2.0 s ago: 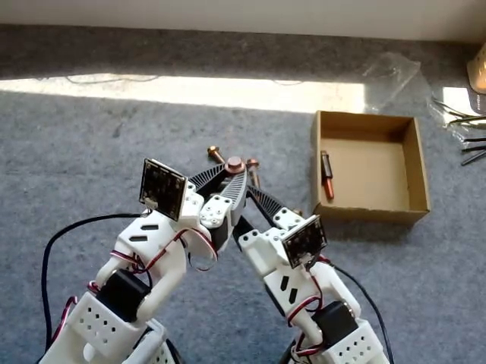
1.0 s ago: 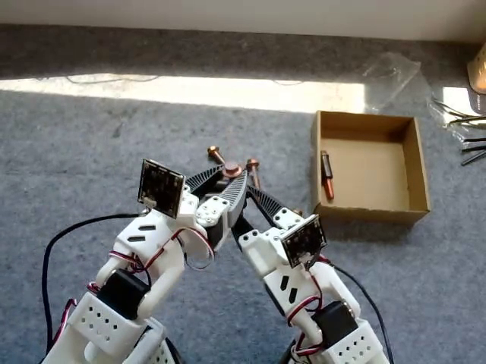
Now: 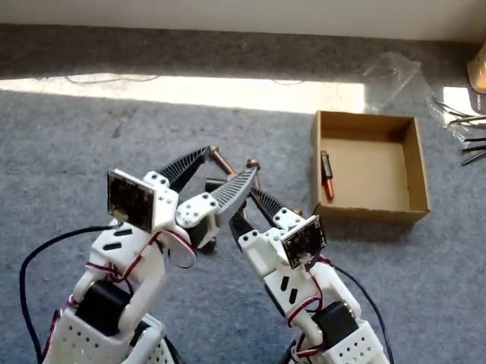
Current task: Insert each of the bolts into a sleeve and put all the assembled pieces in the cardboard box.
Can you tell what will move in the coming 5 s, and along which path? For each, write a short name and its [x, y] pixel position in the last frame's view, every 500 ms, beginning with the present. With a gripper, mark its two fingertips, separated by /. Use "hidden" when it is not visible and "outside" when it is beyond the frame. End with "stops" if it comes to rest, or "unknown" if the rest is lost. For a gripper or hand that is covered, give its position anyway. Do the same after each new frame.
copper bolt: [238, 199] [238, 199] [238, 199] [239, 202] [250, 197] [280, 198] [347, 173] [350, 143] [346, 154] [342, 162] [337, 164]
black sleeve: [238, 200] [238, 200] [238, 200] [238, 202] [249, 197] [279, 198] [347, 174] [351, 139] hidden hidden hidden
left gripper: [210, 148]/[257, 168] [165, 146]/[176, 151] [119, 153]/[123, 155] [117, 166]/[121, 167] [128, 206]/[132, 206] [131, 221]/[135, 221] [132, 231]/[137, 231] stops
right gripper: [227, 195]/[246, 187] [227, 195]/[245, 187] [227, 195]/[245, 187] [228, 197]/[246, 190] [238, 193]/[257, 186] [270, 193]/[289, 189] [336, 167]/[358, 167] [339, 137]/[361, 137] [338, 147]/[356, 147] [336, 154]/[351, 154] [330, 156]/[348, 156]

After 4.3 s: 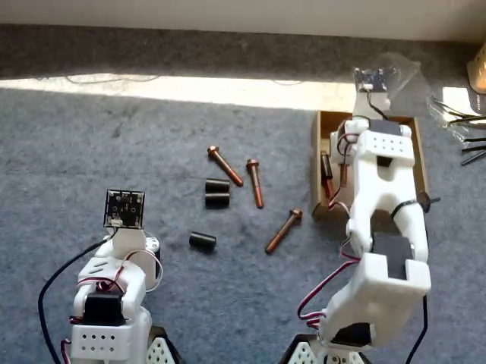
right gripper: [338, 153]/[353, 153] [332, 156]/[347, 156] [332, 147]/[356, 148] [348, 115]/[373, 118] [357, 85]/[386, 88] [386, 37]/[423, 36] [414, 28]/[460, 25] [383, 75]/[427, 71] [314, 135]/[348, 127] [245, 190]/[270, 176] [229, 212]/[251, 197]

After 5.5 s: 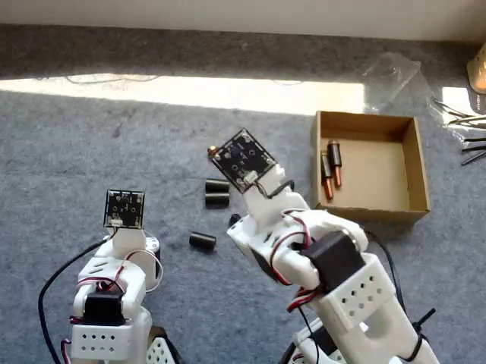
black sleeve: [203, 241] [203, 241] [203, 241] [203, 241] hidden hidden hidden hidden hidden [277, 190] [301, 192]
right gripper: [232, 218]/[256, 200] [236, 236]/[255, 218] [220, 256]/[234, 235] [208, 256]/[218, 235] [201, 253]/[209, 232] [199, 253]/[204, 231] [200, 246]/[204, 231] [209, 220]/[216, 205] [236, 201]/[247, 186] [268, 193]/[285, 183] [290, 193]/[310, 187]

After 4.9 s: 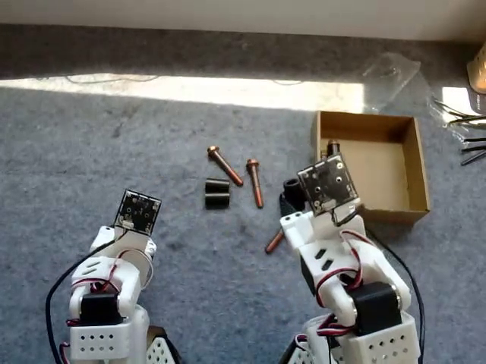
black sleeve: [294, 193] [331, 189] [330, 202] [342, 202] [342, 203] [341, 205] stops
left gripper: [128, 231]/[133, 233] [127, 227]/[131, 228] [140, 210]/[146, 212] [181, 188]/[195, 192] [208, 168]/[235, 172] [205, 166]/[232, 163] [202, 164]/[229, 154] [198, 163]/[222, 152] [202, 167]/[226, 155] stops
right gripper: [283, 195]/[302, 187] [320, 187]/[342, 187] [319, 200]/[340, 201] [331, 199]/[352, 203] [331, 200]/[352, 204] [330, 202]/[351, 206] stops

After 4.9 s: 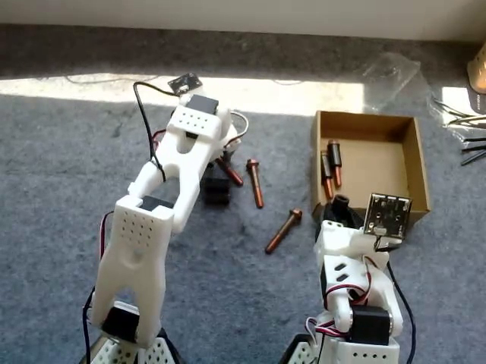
black sleeve: [339, 207] [339, 207] [339, 207] [339, 207] [338, 209] [334, 209] [328, 208] [310, 207] [277, 205] [246, 200] [238, 195]
copper bolt: [225, 165] [225, 165] [221, 168] [232, 173] [234, 162] [237, 158] [232, 163] [208, 179] [185, 197] hidden [200, 155]
left gripper: [202, 168]/[226, 157] [205, 167]/[225, 157] [209, 163]/[221, 156] [225, 162]/[237, 160] [228, 149]/[240, 149] [232, 145]/[243, 146] [228, 148]/[240, 150] [207, 163]/[219, 168] [186, 179]/[199, 186] [181, 177]/[193, 185] [189, 152]/[205, 160]
right gripper: [329, 204]/[349, 208] [329, 204]/[349, 208] [328, 203]/[349, 207] [328, 203]/[349, 207] [327, 205]/[348, 209] [323, 206]/[344, 209] [317, 205]/[338, 207] [298, 205]/[319, 205] [266, 203]/[286, 199] [234, 199]/[253, 191] [227, 195]/[246, 186]

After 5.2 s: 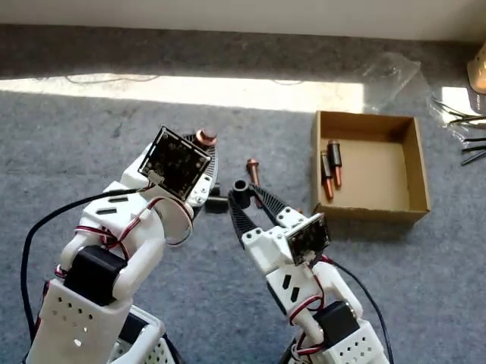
black sleeve: [241, 193] [247, 190] [248, 187] [251, 181] hidden hidden [251, 181] [251, 181] [251, 181] [251, 181] hidden
copper bolt: [200, 155] [204, 137] [218, 137] [240, 141] [252, 145] [256, 151] [246, 143] [247, 143] [248, 145] [249, 149] [250, 156]
left gripper: [196, 136]/[214, 144] [199, 122]/[218, 126] [210, 123]/[230, 125] [232, 126]/[253, 130] [247, 128]/[267, 133] [254, 133]/[273, 140] [239, 125]/[258, 131] [240, 126]/[259, 131] [240, 128]/[260, 133] [240, 132]/[260, 137] [242, 140]/[261, 145]
right gripper: [230, 193]/[250, 184] [235, 190]/[255, 183] [236, 187]/[257, 179] [238, 182]/[260, 174] stops

